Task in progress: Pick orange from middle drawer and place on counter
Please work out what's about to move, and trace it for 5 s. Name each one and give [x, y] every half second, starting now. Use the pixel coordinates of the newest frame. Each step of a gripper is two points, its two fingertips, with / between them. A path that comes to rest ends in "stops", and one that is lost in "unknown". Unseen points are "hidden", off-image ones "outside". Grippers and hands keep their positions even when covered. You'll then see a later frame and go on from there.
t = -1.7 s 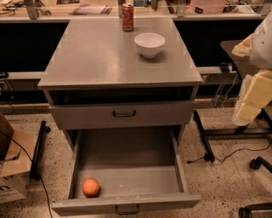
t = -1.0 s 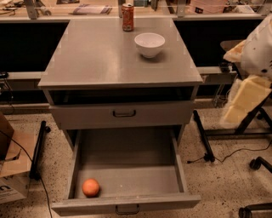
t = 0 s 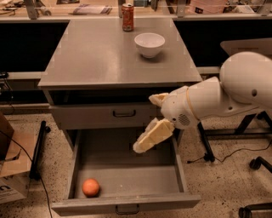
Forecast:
white robot gripper with yellow fingers: [136, 149]/[150, 98] [128, 157]/[141, 108] [119, 169]/[129, 124] [111, 181]/[119, 140] [105, 185]/[114, 148] [100, 185]/[110, 151] [94, 183]/[103, 152] [89, 184]/[99, 153] [87, 187]/[97, 156] [88, 191]/[99, 160] [86, 194]/[99, 163]

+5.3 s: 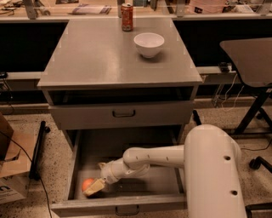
orange fruit: [90, 187] [88, 185] [85, 184] [90, 178] [103, 164] [115, 141] [117, 106] [114, 78] [113, 75] [104, 56] [95, 43]
white robot gripper with yellow fingers: [85, 194]/[99, 164] [83, 194]/[89, 176] [79, 194]/[85, 178] [84, 187]/[88, 171] [96, 174]/[100, 155] [108, 152]/[112, 130] [110, 121]/[113, 94] [107, 95]/[111, 61] [106, 92]/[110, 58] [99, 72]/[100, 40] [91, 59]/[92, 30]

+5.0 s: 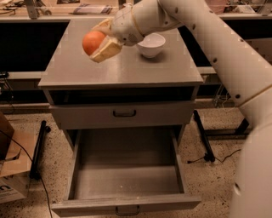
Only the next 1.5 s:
orange fruit: [95, 43] [97, 43] [104, 46] [107, 50]
white robot gripper with yellow fingers: [91, 59]/[92, 30] [93, 57]/[95, 32] [99, 58]/[102, 37] [103, 61]/[107, 41]

